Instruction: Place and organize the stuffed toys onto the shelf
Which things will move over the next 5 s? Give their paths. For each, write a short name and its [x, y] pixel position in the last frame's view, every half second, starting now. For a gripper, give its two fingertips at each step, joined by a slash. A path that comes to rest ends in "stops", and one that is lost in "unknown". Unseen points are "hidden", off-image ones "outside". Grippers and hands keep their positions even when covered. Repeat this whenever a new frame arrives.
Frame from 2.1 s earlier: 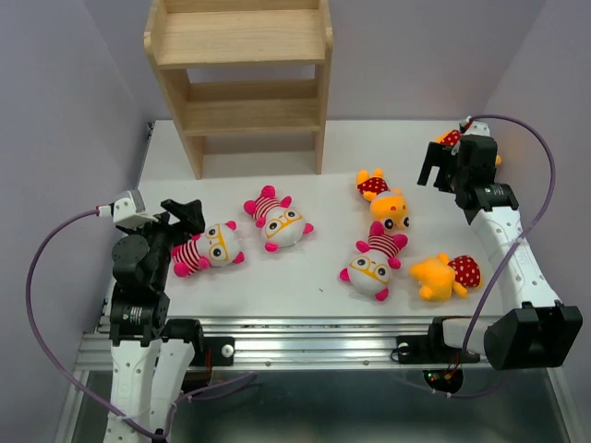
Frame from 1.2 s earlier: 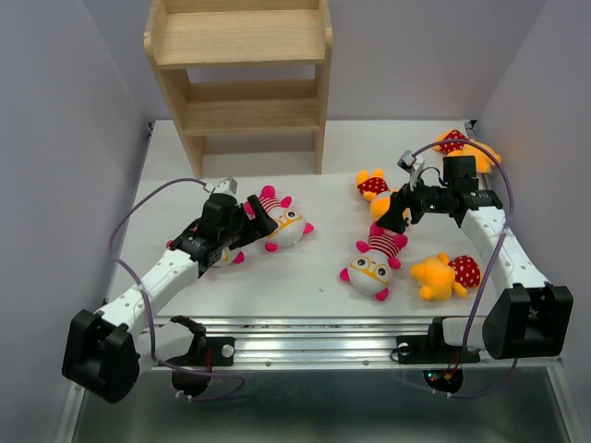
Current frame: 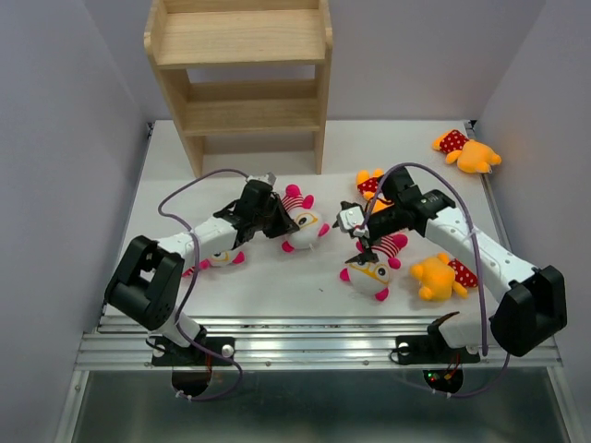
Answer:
white and pink striped plush: [301, 221] [314, 229] [307, 228] [295, 194] [280, 147] [276, 116] [278, 104] [290, 100] stops
robot's left gripper: [298, 228]/[298, 228] [309, 235]/[309, 235] [307, 238]/[307, 238] [268, 213]/[286, 203] [217, 219]/[240, 206] [207, 232]/[229, 217] [209, 233]/[232, 219] [212, 234]/[235, 220] [214, 234]/[236, 220] [214, 237]/[237, 221] [204, 248]/[225, 228]
robot's right gripper: [344, 262]/[332, 229] [326, 256]/[314, 228] [319, 236]/[318, 234] [311, 224]/[311, 223] [291, 164]/[291, 164] [286, 120]/[287, 119] [289, 114]/[290, 113] [297, 115]/[302, 106] [295, 125]/[308, 100] [299, 143]/[310, 107] [327, 237]/[319, 202]

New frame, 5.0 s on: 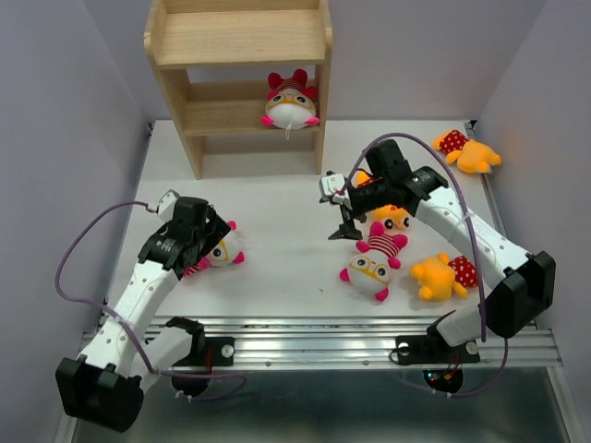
white and pink striped plush: [209, 249] [214, 250] [255, 248] [292, 261] [298, 265] [298, 261] [298, 251] [264, 181] [245, 130] [236, 103] [240, 100]
robot's left gripper: [204, 248]/[225, 228] [220, 251]/[222, 249] [259, 250]/[259, 250] [293, 260]/[293, 260] [302, 268]/[302, 268] [300, 259]/[303, 259] [252, 210]/[280, 212] [206, 229]/[235, 218] [202, 241]/[228, 228] [204, 245]/[229, 232] [203, 246]/[228, 232]
robot's right gripper: [327, 237]/[319, 203] [334, 255]/[327, 222] [341, 273]/[323, 241] [327, 285]/[300, 260] [325, 282]/[305, 266] [311, 265]/[311, 265] [307, 255]/[306, 254] [274, 186]/[274, 185] [243, 129]/[243, 128] [236, 115]/[236, 115] [237, 117]/[237, 115]

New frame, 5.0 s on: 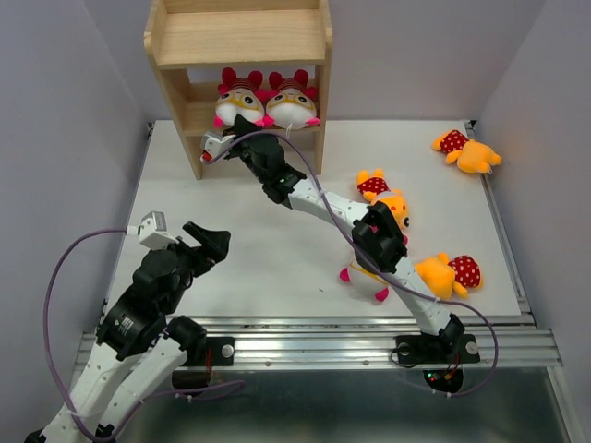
white and pink striped plush: [374, 263] [374, 263] [374, 263] [374, 263] [374, 263] [374, 263] [373, 262] [359, 262] [325, 266] [310, 260] [305, 256]
robot's left gripper: [203, 246]/[228, 232] [203, 247]/[226, 233] [205, 247]/[228, 233] [218, 243]/[242, 232] [238, 240]/[262, 233] [245, 244]/[268, 237] [254, 245]/[275, 238] [272, 251]/[287, 242] [287, 260]/[302, 250] [296, 259]/[305, 253] [300, 255]/[303, 253]
robot's right gripper: [237, 117]/[237, 115] [240, 134]/[245, 116] [241, 137]/[249, 111] [244, 142]/[255, 112] [285, 228]/[284, 191] [359, 277]/[358, 245] [374, 283]/[375, 264] [367, 274]/[366, 273] [332, 274]/[331, 273] [320, 265]/[318, 263] [318, 264]/[317, 262]

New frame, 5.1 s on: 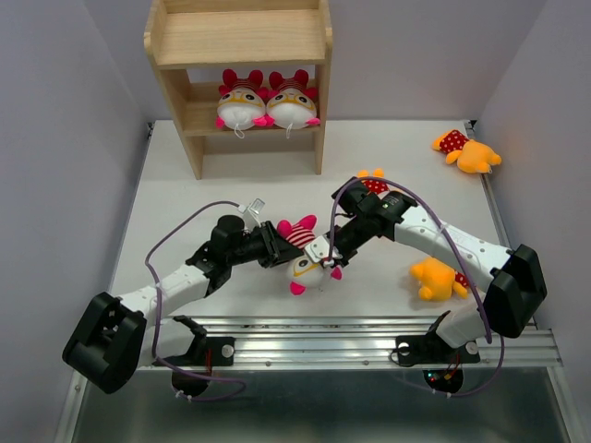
white and pink striped plush: [305, 256] [295, 260] [286, 262] [280, 260] [273, 249] [261, 203] [228, 151] [201, 114] [200, 108] [199, 105] [198, 102]
robot's left gripper: [300, 254]/[303, 252] [287, 257]/[289, 254] [277, 262]/[277, 258] [274, 260]/[273, 255] [270, 262]/[266, 244] [227, 255]/[229, 235] [211, 255]/[230, 235] stops
robot's right gripper: [318, 265]/[316, 261] [315, 266]/[303, 243] [313, 274]/[299, 249] [306, 269]/[294, 248] [296, 255]/[296, 255] [277, 201]/[277, 201] [239, 138]/[239, 138] [220, 125]/[220, 125] [215, 112]/[215, 112] [208, 117]/[209, 112] [204, 128]/[210, 104]

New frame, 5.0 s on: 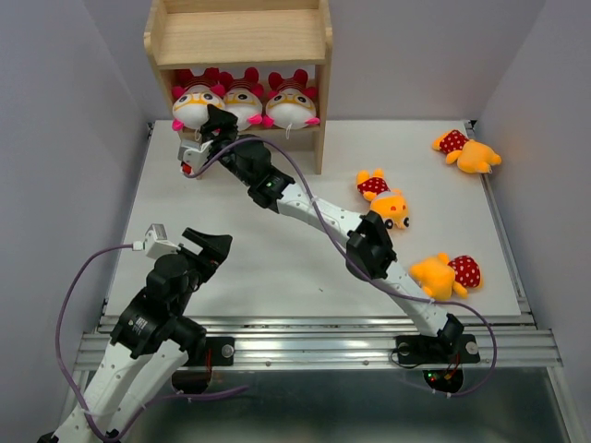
robot's left gripper: [211, 256]/[229, 237] [211, 256]/[229, 237] [215, 253]/[233, 235] [205, 190]/[229, 173] [182, 127]/[201, 109] [173, 131]/[190, 108] [186, 128]/[198, 105] [195, 121]/[197, 114] [203, 127]/[203, 109] [196, 127]/[196, 100] [185, 132]/[203, 115]
robot's right gripper: [204, 127]/[210, 105] [208, 147]/[212, 118] [206, 134]/[216, 98] [304, 149]/[320, 113] [339, 179]/[357, 150] [343, 179]/[361, 151] [347, 181]/[364, 155] [349, 180]/[366, 154] [351, 180]/[369, 155] [351, 181]/[368, 155] [350, 186]/[365, 159]

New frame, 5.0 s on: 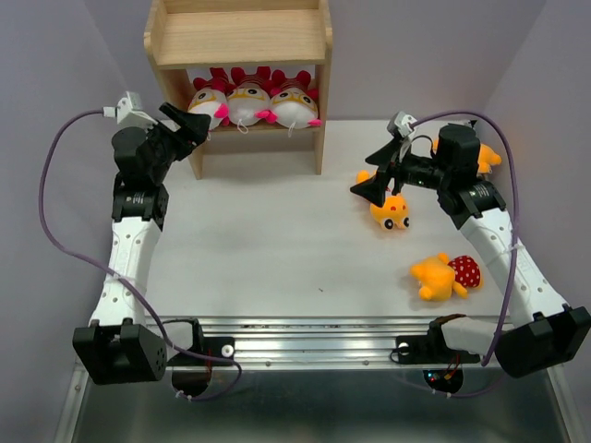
robot's left gripper: [187, 131]/[208, 116] [214, 126]/[244, 138] [236, 94]/[261, 117] [243, 106]/[261, 123] [249, 108]/[249, 108] [250, 101]/[250, 101] [237, 91]/[260, 98] [267, 101]/[285, 118] [287, 103]/[300, 121] [291, 112]/[291, 112] [292, 113]/[292, 113]
robot's right gripper: [350, 187]/[364, 160] [351, 193]/[364, 165] [353, 196]/[366, 167] [355, 194]/[368, 166] [357, 194]/[370, 165] [358, 193]/[371, 165] [358, 193]/[371, 165] [358, 193]/[372, 165] [360, 193]/[374, 164] stops

